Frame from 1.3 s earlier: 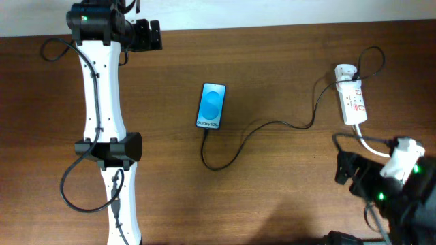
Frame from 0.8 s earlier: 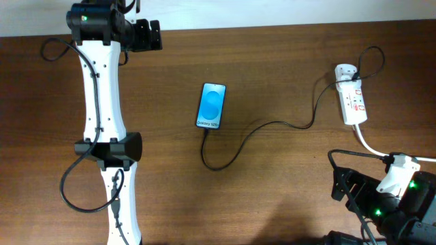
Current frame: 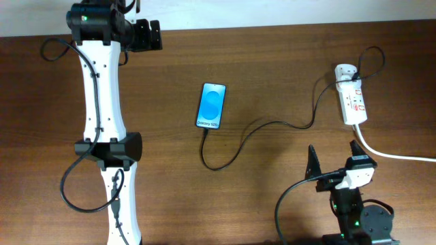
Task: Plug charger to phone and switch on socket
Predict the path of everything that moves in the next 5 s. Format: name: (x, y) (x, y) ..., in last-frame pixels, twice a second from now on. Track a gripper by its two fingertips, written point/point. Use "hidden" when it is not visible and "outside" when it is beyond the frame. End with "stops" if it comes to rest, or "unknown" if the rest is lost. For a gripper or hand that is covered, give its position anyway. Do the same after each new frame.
robot's left gripper: (126, 46)/(159, 41) (126, 46)/(159, 41) (126, 46)/(159, 41) (126, 46)/(159, 41) (126, 49)/(160, 46) (93, 119)/(133, 113) (91, 145)/(132, 139) (99, 152)/(139, 149) (101, 161)/(137, 153) (106, 159)/(143, 154) (106, 159)/(143, 154)

